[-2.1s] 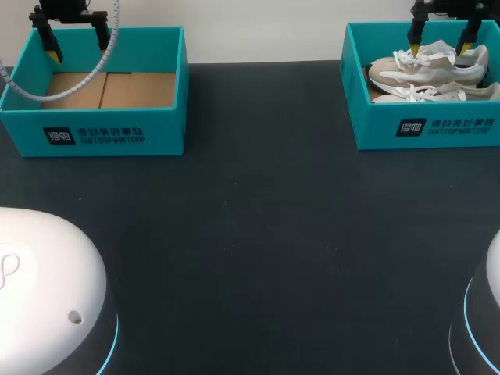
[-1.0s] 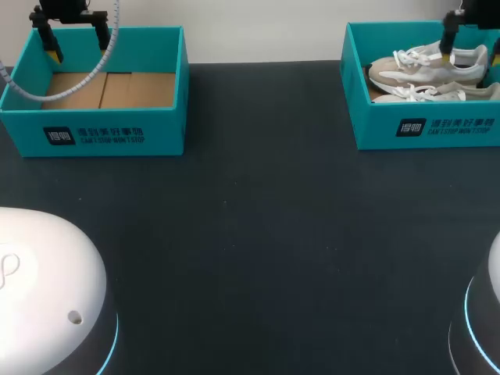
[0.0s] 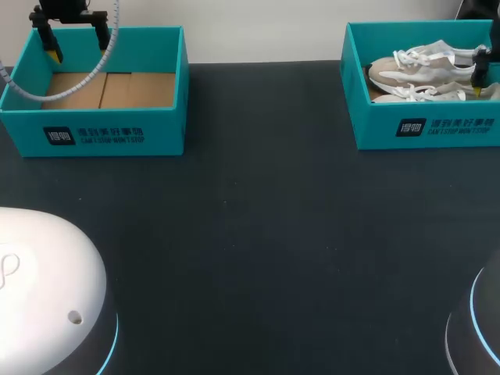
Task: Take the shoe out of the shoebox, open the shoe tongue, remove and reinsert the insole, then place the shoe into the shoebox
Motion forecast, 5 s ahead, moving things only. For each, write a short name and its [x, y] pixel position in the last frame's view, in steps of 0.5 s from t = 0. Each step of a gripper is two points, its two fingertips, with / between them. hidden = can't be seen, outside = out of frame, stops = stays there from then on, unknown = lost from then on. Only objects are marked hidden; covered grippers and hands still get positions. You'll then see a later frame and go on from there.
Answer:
white sneaker: [440, 105] [440, 105] [441, 99] [444, 89] [444, 59] [439, 38] [408, 61] [380, 83] [364, 103] [348, 124] [328, 148]
robot's right gripper: [477, 99]/outside [482, 104]/outside [493, 109]/[498, 109] outside outside outside [498, 41]/outside [450, 90]/[455, 89] [426, 129]/[432, 128] [417, 135]/[422, 135] [409, 147]/[415, 146]

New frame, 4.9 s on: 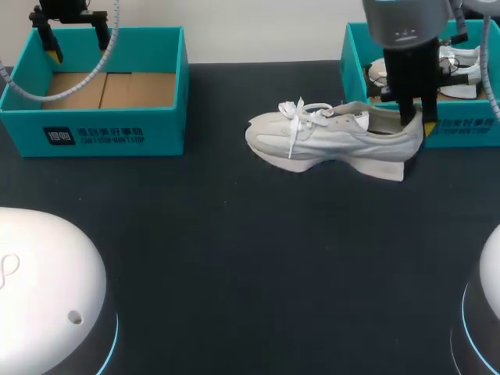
white sneaker: [336, 140] [298, 181] [275, 203] [264, 227] [264, 236] stops
robot's right gripper: [417, 138]/[422, 138] [378, 182]/[383, 181] [354, 200]/[359, 200] [340, 221]/[345, 220] [335, 232]/[340, 232] [334, 235]/[341, 234] [310, 230]/[350, 224] [304, 221]/[346, 201] [321, 232]/[348, 198] [318, 224]/[332, 186] [351, 227]/[355, 187]

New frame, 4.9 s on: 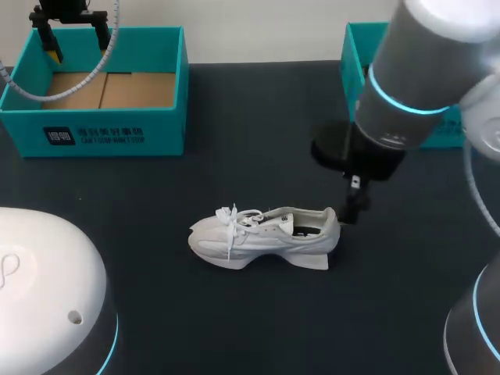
robot's right gripper: [341, 225]/[348, 185] [383, 229]/[378, 190] [401, 240]/[394, 201] [408, 249]/[401, 210] [408, 247]/[401, 209] [409, 247]/[401, 209] [408, 247]/[401, 210] [382, 262]/[380, 225] [365, 261]/[363, 224] [349, 257]/[348, 221] [330, 260]/[327, 225]

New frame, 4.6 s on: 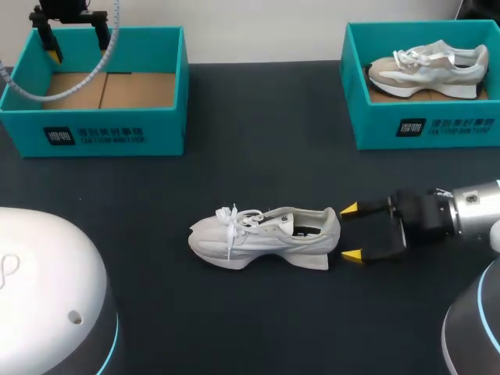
robot's left gripper: [64, 65]/[105, 64] [64, 65]/[105, 64] [64, 65]/[105, 64] [64, 65]/[105, 64] [64, 65]/[105, 64] [64, 65]/[105, 64] [73, 82]/[116, 78] [108, 107]/[152, 103] [156, 131]/[201, 129] [196, 160]/[242, 159] [201, 162]/[247, 162]
robot's right gripper: [344, 257]/[343, 222] [328, 259]/[326, 224] [317, 258]/[314, 223] [307, 262]/[304, 228] stops

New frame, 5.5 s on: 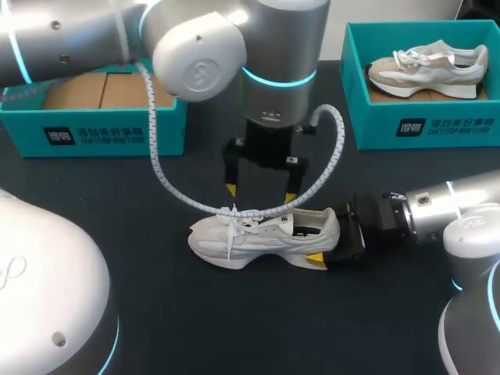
robot's left gripper: [236, 194]/[282, 200] [257, 211]/[301, 219] [257, 216]/[298, 223] [250, 222]/[290, 230] [242, 221]/[281, 229] [248, 220]/[270, 224] [255, 222]/[257, 222] [233, 229]/[235, 229] [212, 241]/[214, 241] [200, 251]/[209, 249] [188, 249]/[227, 239]

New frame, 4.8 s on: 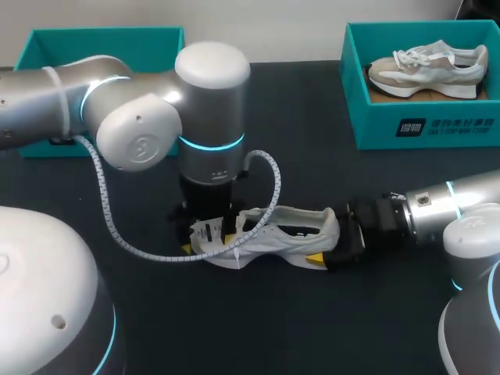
robot's left gripper: [191, 252]/[220, 245] [196, 236]/[241, 226] [210, 186]/[257, 194] [228, 169]/[265, 194] [263, 184]/[275, 209] [290, 215]/[290, 216] [291, 217]/[291, 217] [290, 227]/[290, 227] [295, 237]/[295, 238] [293, 248]/[292, 248] [292, 244]/[288, 255]

